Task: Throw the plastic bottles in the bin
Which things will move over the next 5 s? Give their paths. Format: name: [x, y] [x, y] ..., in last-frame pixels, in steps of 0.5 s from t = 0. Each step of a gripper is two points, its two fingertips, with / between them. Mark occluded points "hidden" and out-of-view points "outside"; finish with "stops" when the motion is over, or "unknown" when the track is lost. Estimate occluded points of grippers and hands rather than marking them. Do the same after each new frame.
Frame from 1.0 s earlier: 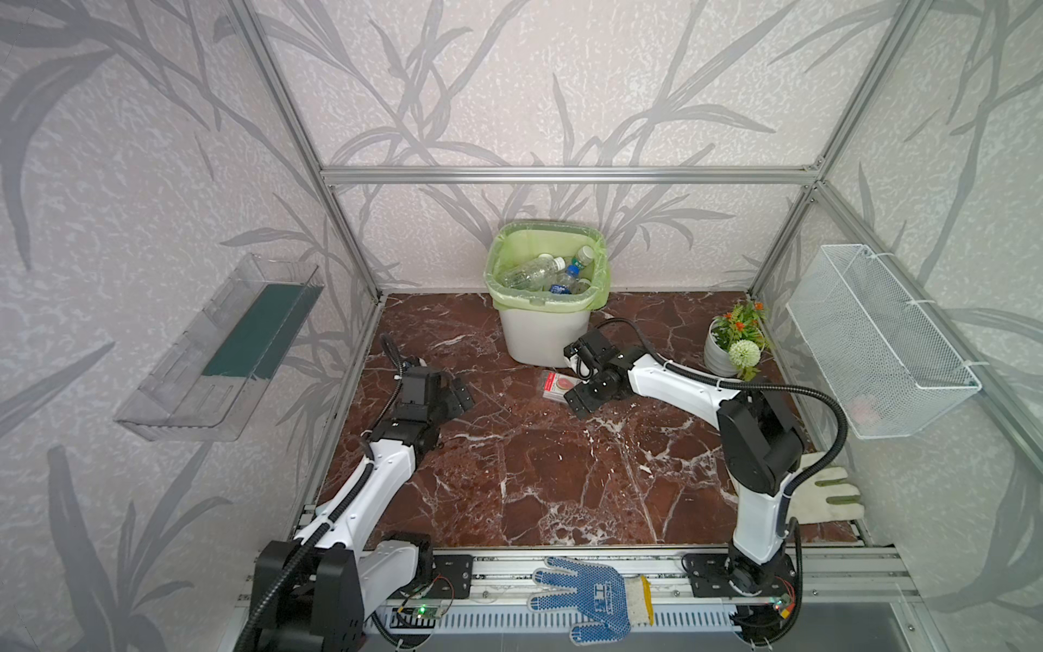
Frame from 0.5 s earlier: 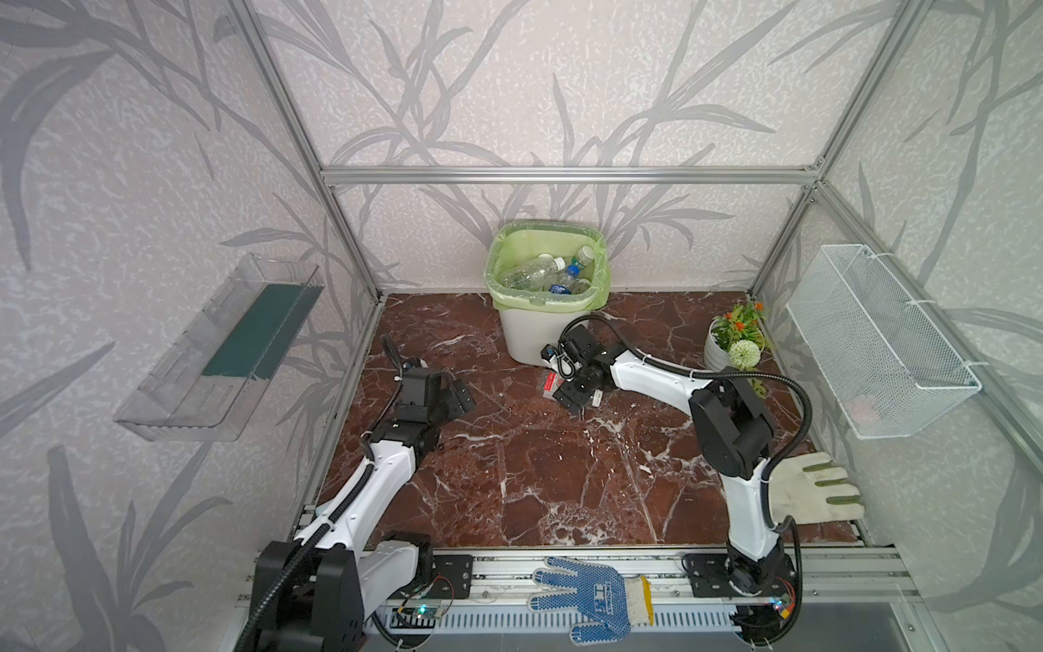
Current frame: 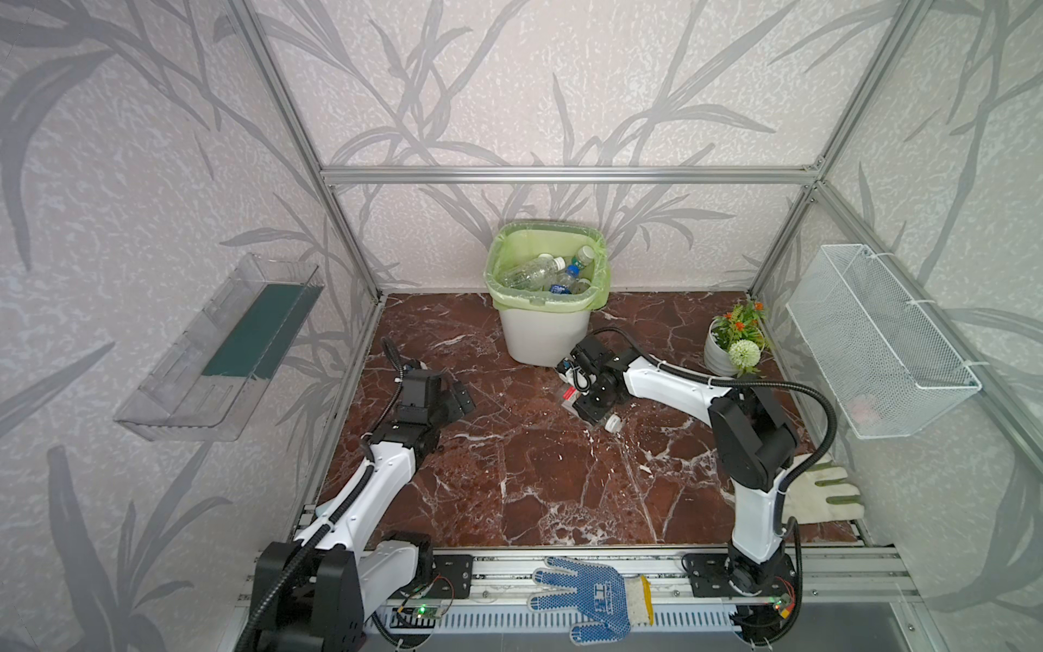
clear plastic bottle with red and white label: [588, 407] [605, 426] [604, 423] [617, 337] [668, 215] [566, 263] [546, 272] stops
robot's left gripper: [428, 411]/[465, 391] [429, 412]/[465, 393] [428, 413]/[464, 394] [427, 416]/[463, 397] [430, 418]/[467, 400] [430, 419]/[467, 401] [429, 416]/[466, 398] [418, 406]/[456, 387] [400, 405]/[440, 386] [384, 406]/[425, 386] [389, 391]/[431, 377]
robot's right gripper: [582, 418]/[597, 400] [597, 434]/[620, 410] [596, 437]/[614, 418] [592, 376]/[613, 359] [632, 226]/[666, 207] [544, 262]/[581, 245] [635, 212]/[689, 196] [674, 370]/[716, 364] [670, 391]/[708, 387] [666, 383]/[704, 378] [666, 381]/[704, 377]

